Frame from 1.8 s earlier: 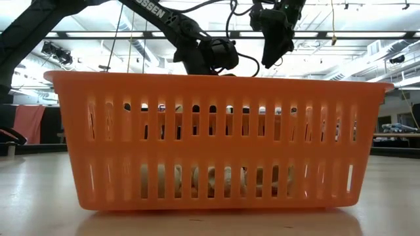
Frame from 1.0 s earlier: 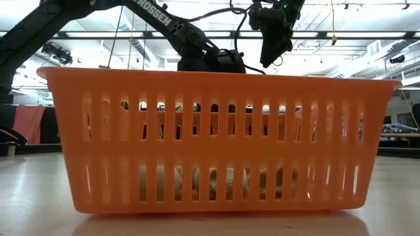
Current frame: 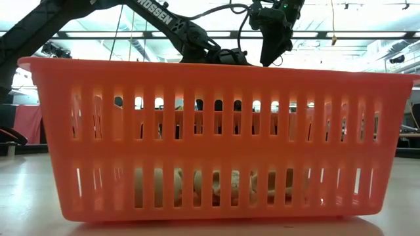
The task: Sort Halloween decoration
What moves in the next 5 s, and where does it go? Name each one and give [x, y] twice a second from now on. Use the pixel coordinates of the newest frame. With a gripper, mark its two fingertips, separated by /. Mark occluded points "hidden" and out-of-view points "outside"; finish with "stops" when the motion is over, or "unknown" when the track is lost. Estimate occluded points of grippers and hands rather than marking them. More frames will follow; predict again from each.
small white toy skull: hidden hidden hidden hidden hidden [198, 48] [199, 12] [211, 54] [218, 166] [219, 189] [219, 189]
robot's left gripper: [223, 156]/[226, 156] [224, 156]/[225, 156] [221, 155]/[221, 155] [221, 153]/[221, 153] [215, 111]/[215, 111] [200, 75]/[200, 74] [192, 38]/[192, 38] [202, 81]/[202, 80] [188, 120]/[178, 107] [186, 70]/[177, 67] [162, 76]/[160, 74]
robot's right gripper: [261, 63]/[264, 67] [261, 63]/[264, 67] [261, 63]/[264, 67] [261, 63]/[264, 67] [269, 69]/[272, 71] [271, 73]/[275, 75] [280, 72]/[287, 74] [279, 58]/[288, 62] [283, 47]/[292, 53] [279, 57]/[285, 61] [237, 79]/[243, 86]

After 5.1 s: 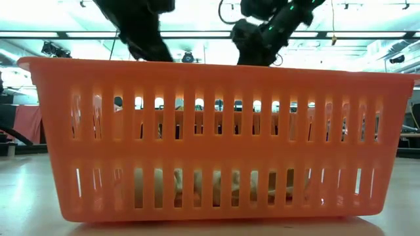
robot's left gripper: [173, 78]/[173, 74] [188, 107]/[192, 104] [206, 136]/[214, 131] [208, 148]/[219, 147] [203, 156]/[213, 157] [207, 157]/[212, 157] [209, 153]/[213, 154] [206, 145]/[208, 145] [210, 129]/[211, 129] [217, 136]/[222, 133] [213, 153]/[219, 152]
robot's right gripper: [233, 81]/[238, 88] [233, 96]/[236, 101] [239, 100]/[242, 104] [263, 104]/[264, 108] [261, 100]/[263, 104] [261, 100]/[263, 104] [261, 100]/[263, 104] [260, 100]/[262, 104] [260, 100]/[263, 104] [253, 96]/[256, 101] [254, 96]/[257, 101]

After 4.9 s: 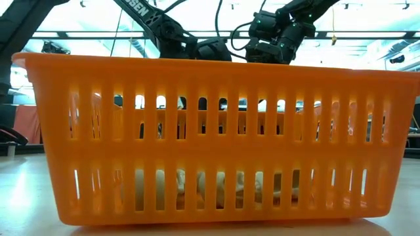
robot's left gripper: [213, 151]/[220, 149] [210, 157]/[214, 159] [207, 156]/[210, 156] [197, 150]/[197, 150] [168, 136]/[168, 136] [150, 153]/[151, 151] [145, 153]/[144, 157] [146, 152]/[146, 155] [141, 145]/[140, 146] [141, 151]/[141, 153] [140, 155]/[141, 157]
robot's right gripper: [254, 96]/[257, 101] [256, 97]/[258, 102] [256, 97]/[258, 102] [256, 97]/[258, 102] [256, 97]/[259, 102] [247, 91]/[250, 97] stops

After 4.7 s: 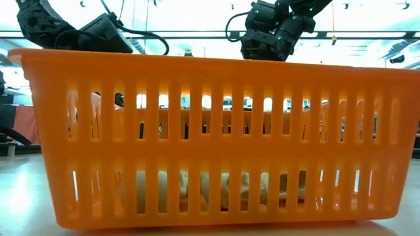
robot's left gripper: [139, 153]/[139, 156] [142, 160]/[143, 162] [139, 163]/[139, 165] [138, 164]/[138, 165] [148, 156]/[149, 156] [152, 140]/[151, 133] [185, 112]/[187, 104] [186, 116]/[189, 103] [186, 119]/[191, 107] [176, 127]/[182, 126] [182, 146]/[186, 149]
robot's right gripper: [248, 90]/[251, 97] [246, 89]/[249, 96] [247, 90]/[249, 96] [247, 90]/[249, 96] [247, 90]/[249, 96] [245, 89]/[248, 95] [243, 88]/[246, 94] [240, 87]/[243, 93] stops

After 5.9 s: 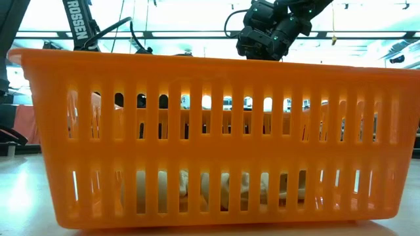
small white toy skull: [226, 191] [226, 191] [226, 191] [226, 191] [226, 191] [228, 192] [230, 193] [232, 194] [239, 196] [246, 199] [246, 199]
robot's left gripper: [187, 157]/[190, 159] [189, 158]/[190, 159] [189, 159]/[189, 159] [192, 150]/[192, 150] [214, 141]/[217, 140] [212, 147]/[214, 148] [209, 161]/[213, 162] [209, 163]/[210, 163] [205, 157]/[206, 157] [199, 133]/[200, 133] [210, 91]/[210, 88]
robot's right gripper: [239, 87]/[242, 93] [239, 86]/[242, 93] [238, 84]/[241, 91] [238, 84]/[241, 91] [237, 83]/[240, 90] [234, 81]/[238, 89] [233, 80]/[236, 88] [232, 80]/[235, 87] [232, 80]/[235, 87] [232, 81]/[235, 88] [233, 84]/[237, 90]

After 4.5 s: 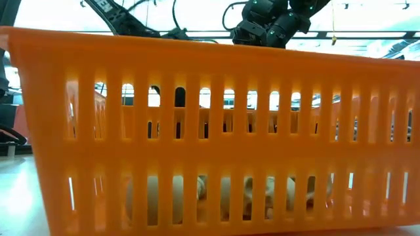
robot's left gripper: [199, 133]/[200, 133] [210, 91]/[210, 88] [222, 81]/[222, 78] [232, 73]/[232, 67] [224, 101]/[224, 89] [212, 120]/[216, 114] [204, 139]/[207, 137] [205, 150]/[208, 148] [207, 159]/[210, 158] [198, 162]/[199, 162] [202, 158]/[202, 158]
robot's right gripper: [232, 81]/[235, 88] [233, 84]/[237, 90] [262, 99]/[268, 105] [250, 90]/[256, 97] [255, 92]/[261, 99] [252, 90]/[257, 97] [264, 102]/[267, 105] [262, 101]/[265, 105] [260, 100]/[264, 104] stops

